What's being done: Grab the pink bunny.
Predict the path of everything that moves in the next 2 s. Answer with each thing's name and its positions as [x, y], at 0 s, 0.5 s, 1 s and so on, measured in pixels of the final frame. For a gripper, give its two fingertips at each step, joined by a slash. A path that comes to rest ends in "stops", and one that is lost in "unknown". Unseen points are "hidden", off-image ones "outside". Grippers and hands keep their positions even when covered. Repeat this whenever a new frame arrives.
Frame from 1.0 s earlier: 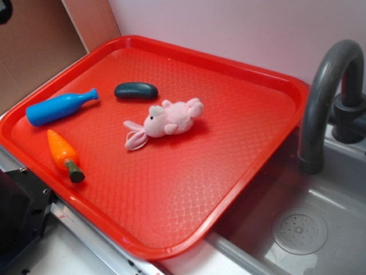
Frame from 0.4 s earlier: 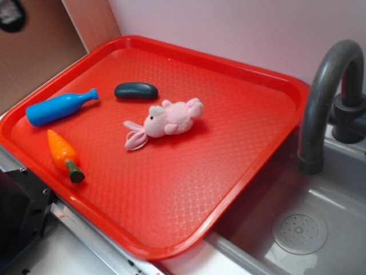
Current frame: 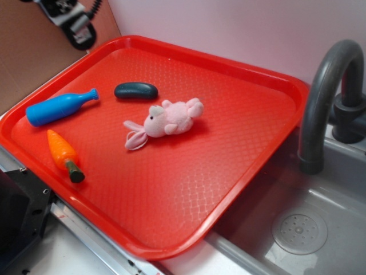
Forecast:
robot's right gripper: [67, 21]/[87, 39] [128, 54]/[142, 79] [152, 92]/[165, 119] [162, 119]/[173, 146] [159, 123]/[169, 143]

